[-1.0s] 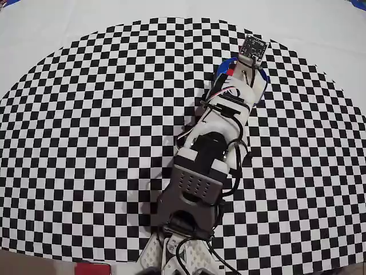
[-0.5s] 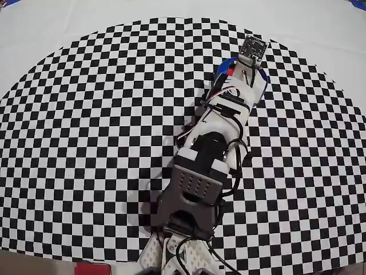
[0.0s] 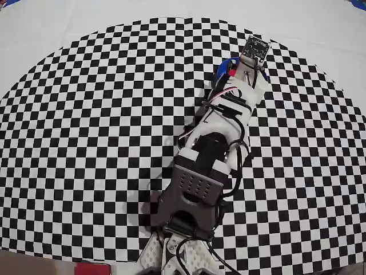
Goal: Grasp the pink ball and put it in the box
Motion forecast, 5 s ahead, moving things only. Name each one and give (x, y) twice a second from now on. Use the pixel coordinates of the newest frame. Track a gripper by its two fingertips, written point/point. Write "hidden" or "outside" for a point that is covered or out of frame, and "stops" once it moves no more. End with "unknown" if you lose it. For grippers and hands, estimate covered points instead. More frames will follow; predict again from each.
gripper: (267, 49)/(251, 44) (270, 54)/(254, 49) (270, 54)/(260, 48) (263, 54)/(262, 54) (242, 54)/(242, 54) (223, 63)/(223, 63) (200, 78)/(200, 78) (188, 92)/(188, 91) (181, 107)/(181, 107) (181, 116)/(181, 116) (181, 122)/(181, 122)

